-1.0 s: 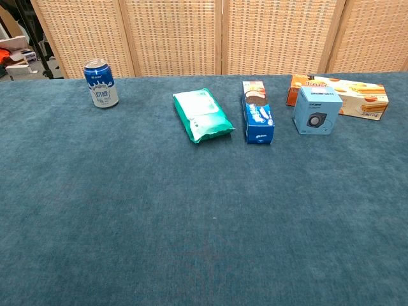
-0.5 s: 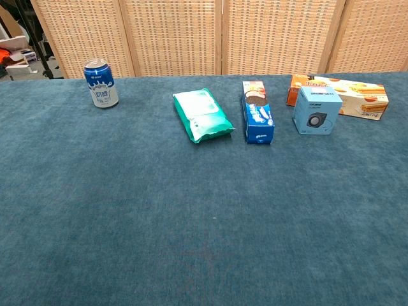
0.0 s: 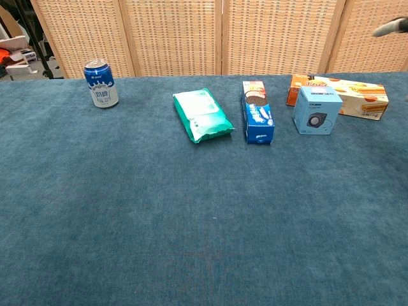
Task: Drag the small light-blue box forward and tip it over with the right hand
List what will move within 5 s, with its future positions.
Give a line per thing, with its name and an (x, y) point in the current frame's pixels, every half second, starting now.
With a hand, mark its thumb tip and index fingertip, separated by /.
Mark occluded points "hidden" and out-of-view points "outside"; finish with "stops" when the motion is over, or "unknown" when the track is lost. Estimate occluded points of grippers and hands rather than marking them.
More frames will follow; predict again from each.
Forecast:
small light-blue speaker box: (316, 110) (316, 110) (316, 108) (316, 101) (320, 99) (337, 144) (343, 168) (343, 171) (343, 172) (348, 189) (334, 178)
right five-fingered robot hand: (406, 99)/(374, 34) (337, 104)/(314, 51) (331, 116)/(308, 74) (322, 110)/(307, 76) (333, 110)/(305, 67) (354, 156)/(317, 113) (375, 176)/(317, 113) (382, 185)/(322, 118) (373, 183)/(324, 134) (373, 189)/(327, 157) (371, 173)/(318, 132)

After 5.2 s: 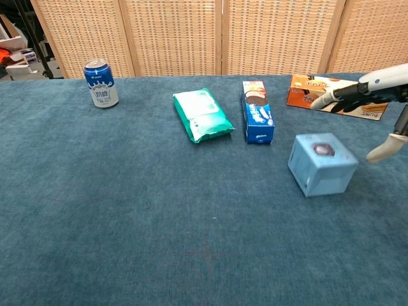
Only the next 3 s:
small light-blue speaker box: (321, 164) (321, 164) (320, 164) (327, 170) (351, 189) (362, 195) (356, 182)
right five-fingered robot hand: (367, 159)/(312, 107) (359, 168)/(303, 108) (342, 180)/(296, 130) (343, 176)/(304, 141) (370, 187)/(322, 160) (377, 188)/(330, 164) (368, 173)/(324, 143)

